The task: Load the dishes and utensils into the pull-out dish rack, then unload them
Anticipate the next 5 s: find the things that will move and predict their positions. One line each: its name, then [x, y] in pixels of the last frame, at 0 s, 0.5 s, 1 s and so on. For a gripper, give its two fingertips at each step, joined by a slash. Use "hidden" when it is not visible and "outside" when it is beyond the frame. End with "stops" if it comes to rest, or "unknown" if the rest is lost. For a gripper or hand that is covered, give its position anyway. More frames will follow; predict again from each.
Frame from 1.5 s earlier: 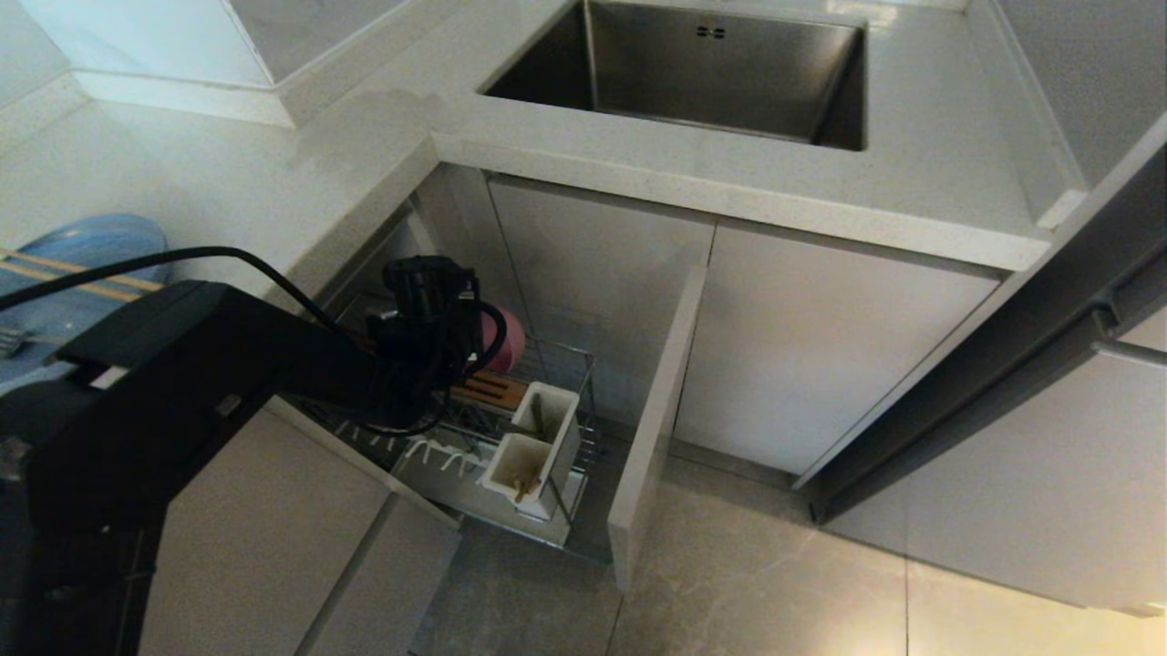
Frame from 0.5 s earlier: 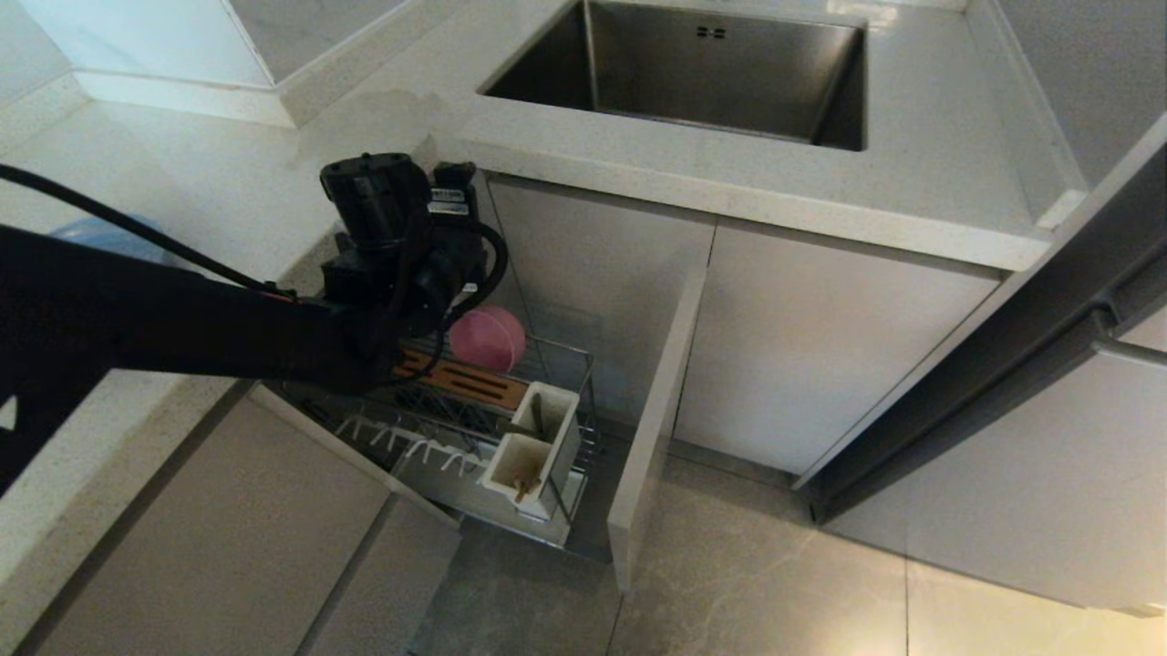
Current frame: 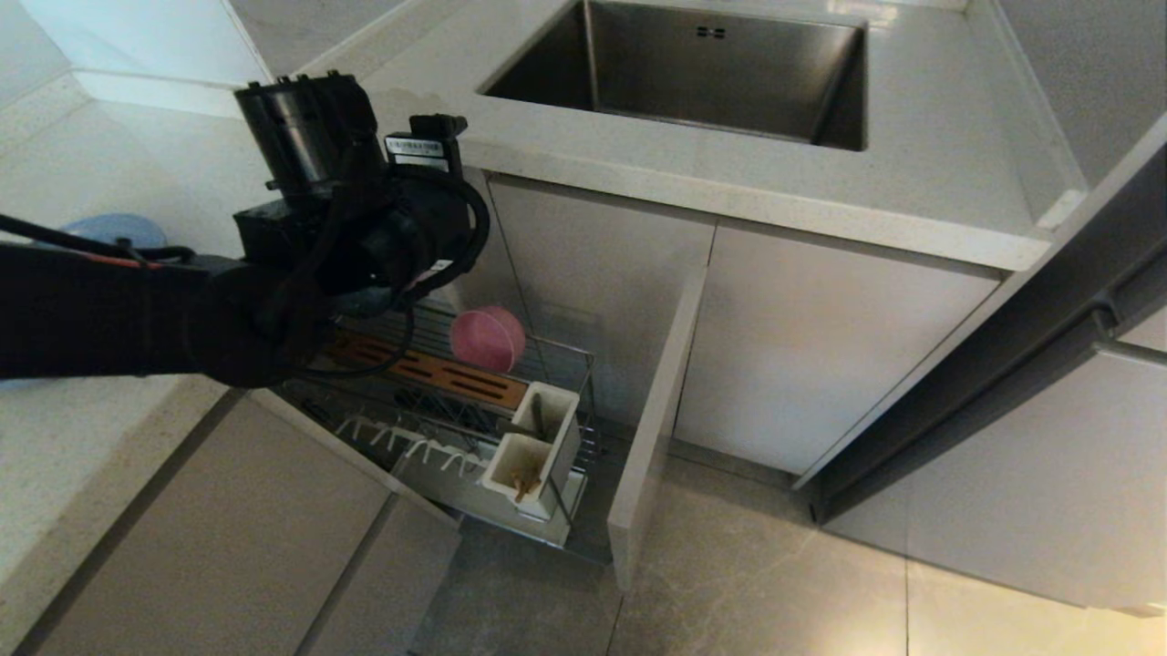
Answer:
robot's left gripper: [475, 226]/[466, 122] [476, 166]/[499, 27] [439, 89]/outside [247, 200]/[369, 173] [184, 170]/[270, 151] [130, 87]/[133, 86] [96, 133]/[99, 131] [52, 199]/[55, 197] outside/[14, 221] outside/[58, 218] outside/[97, 202]

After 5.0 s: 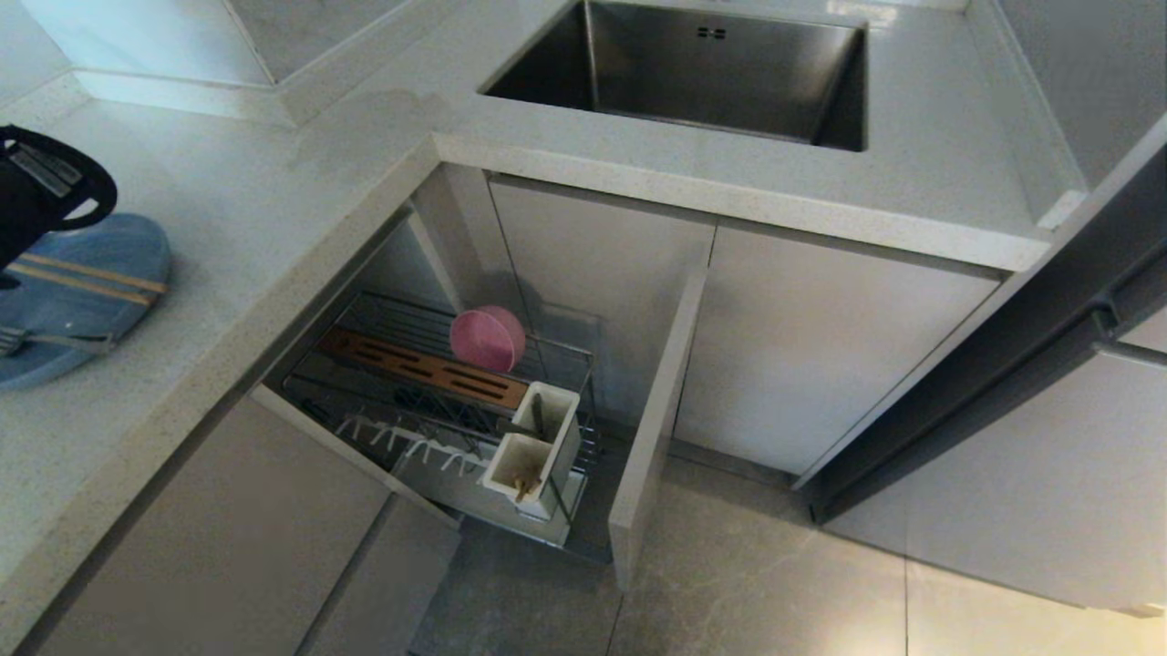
wooden chopstick: [71, 268] [71, 268] [71, 268] [71, 268] [71, 268] [71, 268] [78, 266] [82, 259] [58, 240] [29, 219] [29, 221]
wooden chopstick: [56, 279] [56, 279] [56, 279] [56, 279] [56, 279] [58, 278] [70, 272] [84, 265] stops
robot's left gripper: outside/[97, 202] outside/[97, 176] outside/[96, 189] outside/[105, 211] [14, 294]/[117, 221] [23, 297]/[124, 225] [49, 279]/[101, 242] [66, 259]/[73, 253] [36, 236]/[44, 231] outside outside/[6, 89]

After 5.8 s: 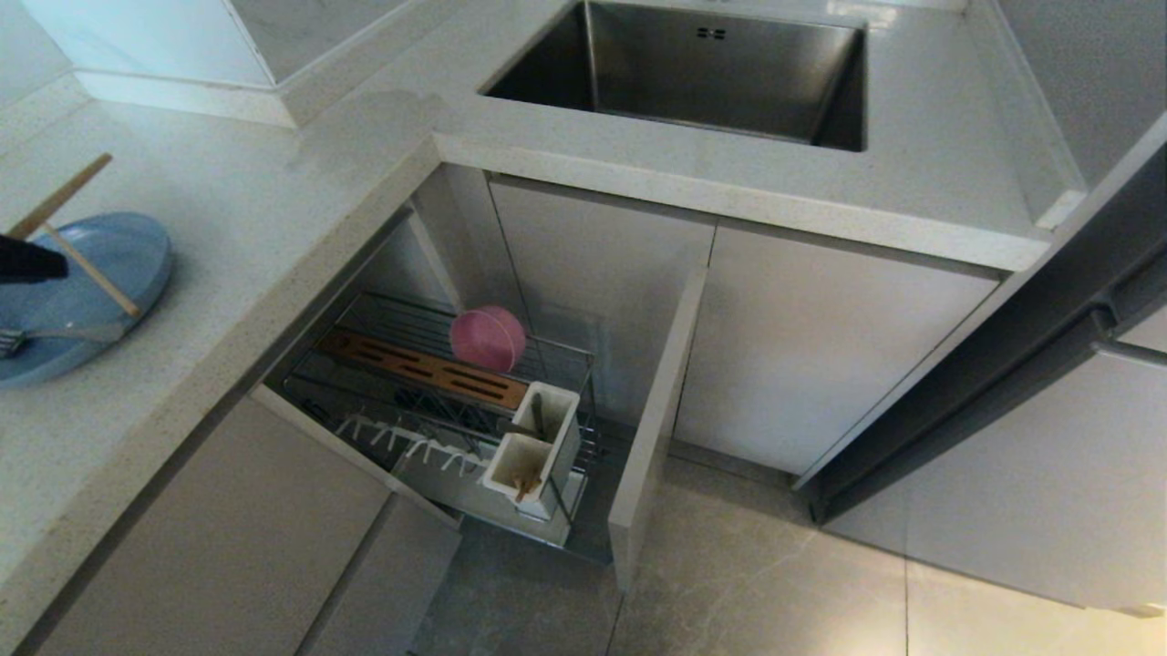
wooden chopstick: [29, 224] [96, 333] [164, 433] [245, 471] [314, 493] [357, 494] [393, 491] [420, 486] [434, 485] [445, 485] [452, 487]
robot's left gripper: [35, 266]/[48, 265] [82, 442]/[93, 444] [207, 454]/[215, 457] [336, 477]/[343, 480] [375, 504]/[382, 506] [409, 507]/[415, 509] [428, 506]/[434, 508] [457, 501]/[463, 502] [463, 497]/[468, 498] [471, 496]/[476, 498] [474, 502]/[479, 503]

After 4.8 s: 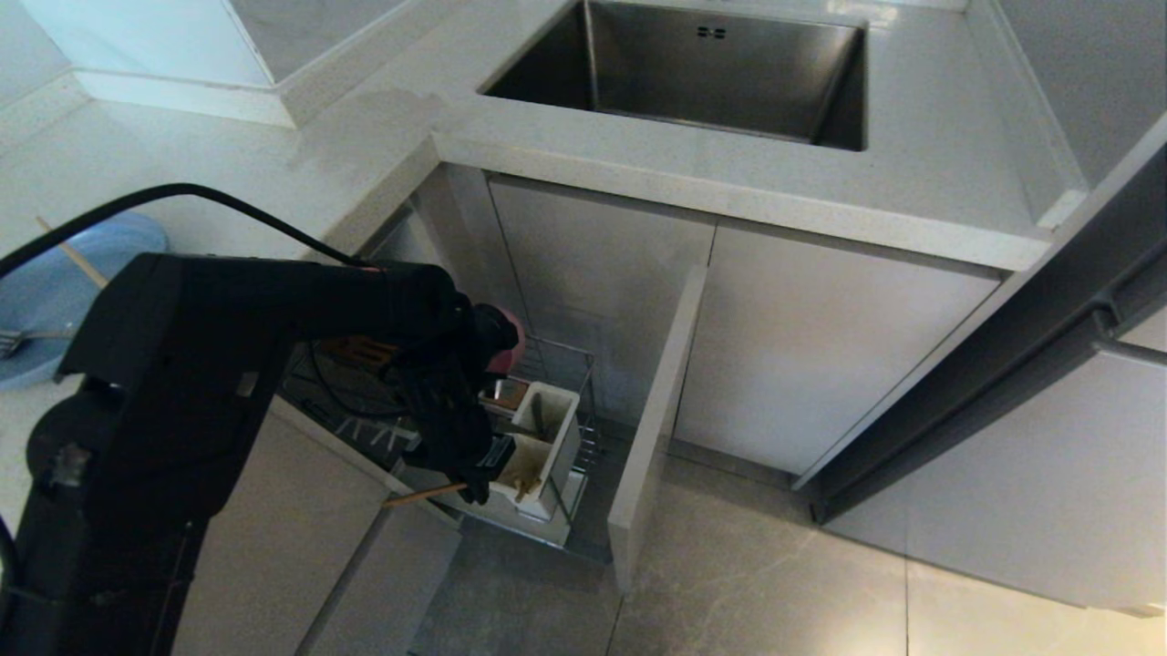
wooden chopstick: [452, 487] [452, 488] [452, 490] [460, 490] [463, 492] [463, 491] [486, 482] stops
robot's left gripper: [474, 500]/[479, 501] [473, 502]/[478, 504] [473, 503]/[478, 504] [478, 504]/[483, 506] [483, 503]/[488, 504] [483, 501]/[488, 503] [464, 494]/[510, 506] [450, 458]/[515, 471] [441, 405]/[469, 409] [414, 299]/[416, 299] [199, 101]/[202, 101]

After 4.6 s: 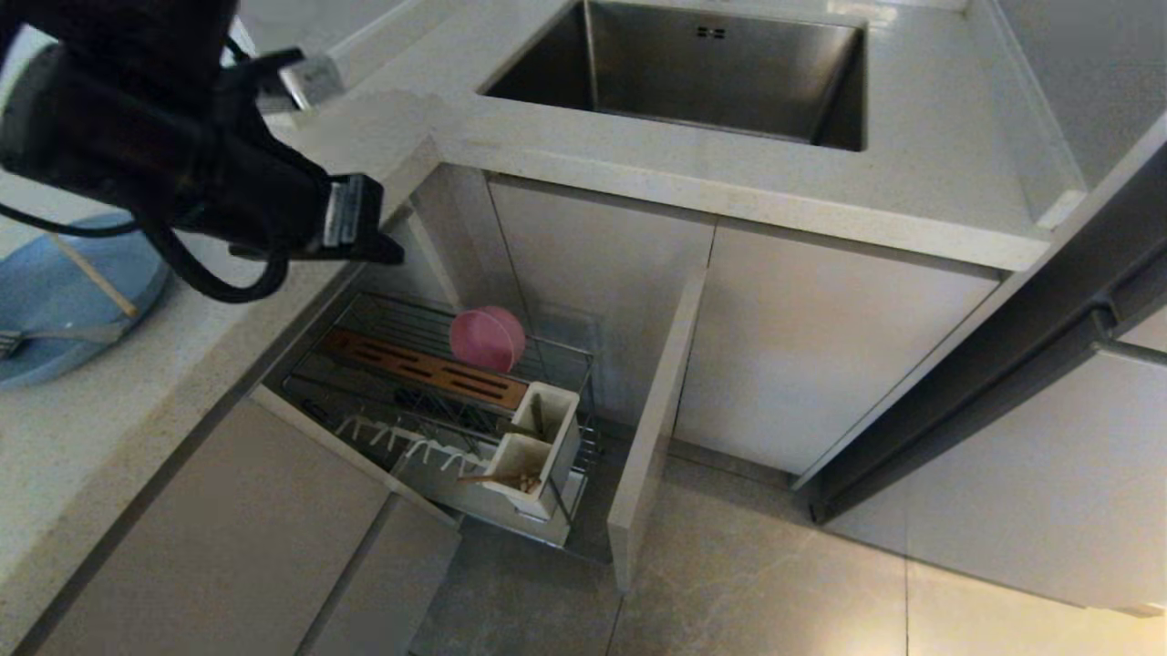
wooden chopstick: [86, 264] [86, 264] [86, 264] [86, 264] [86, 264] [86, 264] [86, 264] [86, 264] [87, 264] [70, 250] [38, 217]
metal fork: [55, 335] [55, 335] [55, 335] [55, 335] [55, 335] [55, 335] [55, 335] [55, 335] [56, 334] [33, 347] [11, 354]
robot's left gripper: [391, 256]/[394, 256] [144, 76]/[147, 76] [53, 132]/[59, 131] outside/[76, 173] [8, 252]/[116, 203] [15, 278]/[128, 220] [19, 282]/[131, 222] [24, 287]/[135, 227] [46, 276]/[112, 239] [67, 248]/[72, 245] [27, 193]/[33, 190]

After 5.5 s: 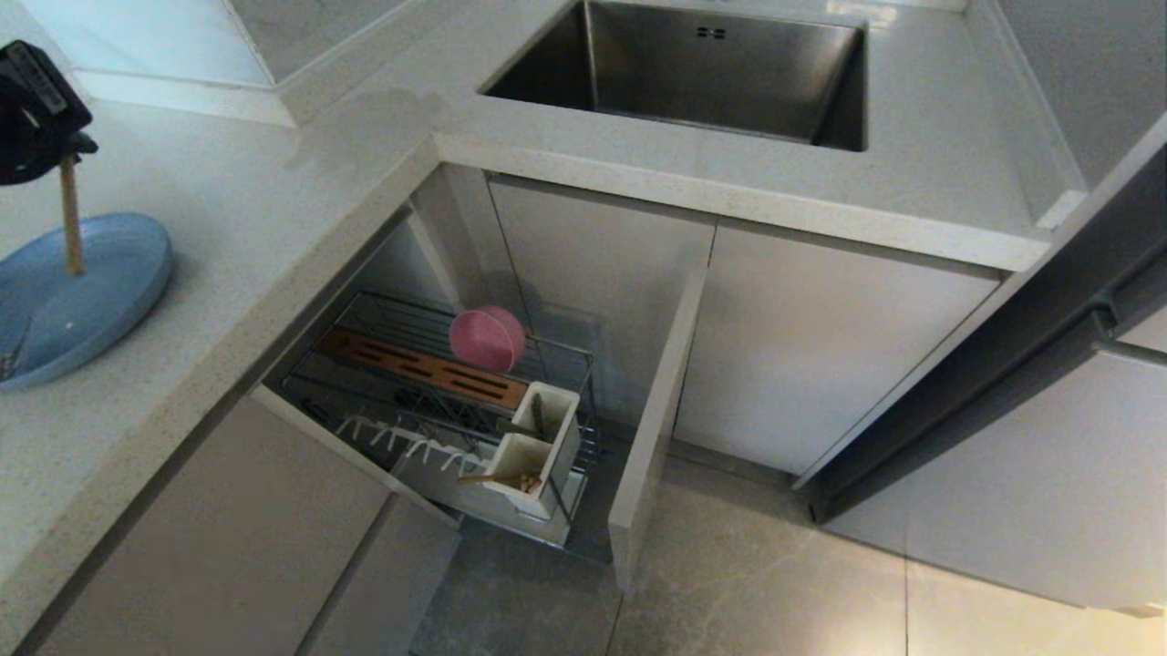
wooden chopstick: [69, 190] [121, 265] [137, 407] [181, 494] [301, 508] [381, 507] [417, 498] [445, 493] [469, 492] [482, 490] [483, 488]
robot's left gripper: [72, 149]/[78, 147] [168, 224]/[174, 223] [182, 399]/[189, 399] [253, 482]/[259, 483] [363, 501]/[367, 502] [421, 506]/[425, 507] [455, 490]/[459, 490] [470, 493]/[474, 494] [492, 491]/[495, 491] [500, 489]/[503, 489] [500, 486]/[504, 486]

